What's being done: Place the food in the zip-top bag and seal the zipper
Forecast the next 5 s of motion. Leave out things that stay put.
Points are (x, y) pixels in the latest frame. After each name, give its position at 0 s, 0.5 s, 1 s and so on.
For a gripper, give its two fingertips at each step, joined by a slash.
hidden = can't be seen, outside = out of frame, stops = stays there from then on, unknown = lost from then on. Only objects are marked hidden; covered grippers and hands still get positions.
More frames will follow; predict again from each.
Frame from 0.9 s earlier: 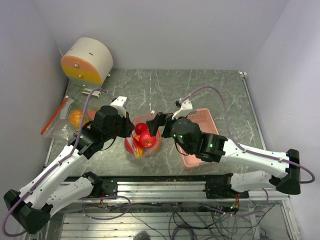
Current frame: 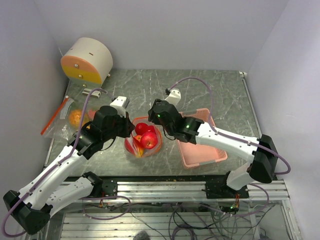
zip-top bag of red fruit: (143, 138) (147, 137) (156, 130) (145, 137) (149, 147) (147, 147) (142, 140) (142, 145) (140, 144) (138, 144) (136, 145)
robot's left gripper: (134, 127)/(134, 127) (136, 127)/(137, 127) (116, 112)/(131, 125) (123, 120)/(134, 136) (137, 122)/(144, 139) (150, 128)/(150, 129) (146, 129)/(146, 129) (145, 130)/(145, 130) (144, 130)/(144, 130) (143, 131)/(143, 131) (140, 130)/(140, 130)
robot's right gripper: (149, 112)/(156, 113) (151, 114)/(152, 114) (149, 98)/(150, 97) (143, 114)/(144, 113) (142, 126)/(142, 125) (142, 126)/(142, 124) (147, 123)/(149, 114) (148, 130)/(148, 114) (140, 125)/(140, 118) (138, 126)/(137, 122) (138, 125)/(138, 124)

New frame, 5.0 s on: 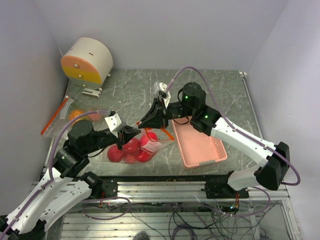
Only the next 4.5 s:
zip-top bag of red fruit: (136, 145) (133, 147) (147, 147) (143, 147) (139, 147) (135, 146) (132, 144) (128, 142) (121, 139) (119, 135)
robot's left gripper: (140, 130)/(140, 130) (139, 130)/(139, 130) (147, 133)/(147, 133) (140, 131)/(140, 131) (143, 132)/(143, 132) (141, 129)/(141, 129) (132, 127)/(132, 127) (117, 123)/(117, 123) (111, 121)/(111, 121) (108, 111)/(116, 112)
robot's right gripper: (139, 125)/(138, 124) (140, 126)/(140, 126) (140, 128)/(140, 127) (141, 129)/(140, 128) (142, 129)/(142, 128) (144, 130)/(143, 129) (144, 132)/(144, 131) (152, 128)/(152, 127) (155, 128)/(155, 127) (157, 115)/(168, 107)

